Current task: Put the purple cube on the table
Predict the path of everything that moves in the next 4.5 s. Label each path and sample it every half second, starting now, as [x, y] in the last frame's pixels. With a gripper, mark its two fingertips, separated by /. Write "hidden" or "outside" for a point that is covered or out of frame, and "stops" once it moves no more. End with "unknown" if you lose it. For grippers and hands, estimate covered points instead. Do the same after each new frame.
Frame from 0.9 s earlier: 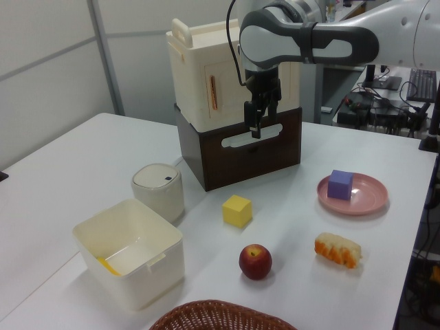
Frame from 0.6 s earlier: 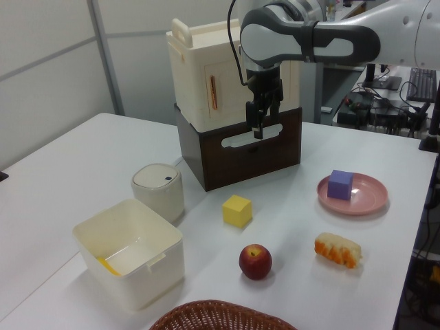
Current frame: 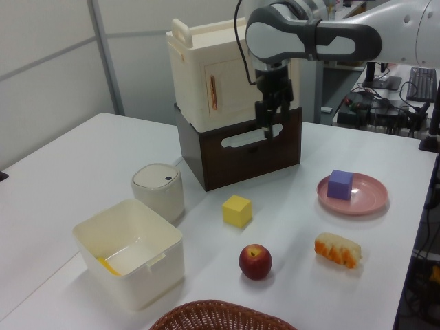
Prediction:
purple cube: [340, 185] [340, 185] [340, 185] [340, 185] [340, 185] [342, 184] [339, 179] [313, 182] [280, 200] [261, 221]
gripper: [286, 121]/[270, 137] [312, 135]/[295, 150] [329, 148]/[319, 161] [339, 159]/[332, 173] [340, 168]/[335, 183] [344, 172]/[341, 182] [340, 169]/[338, 178] [316, 169]/[314, 179] [288, 179]/[281, 190] [274, 171]/[263, 190]

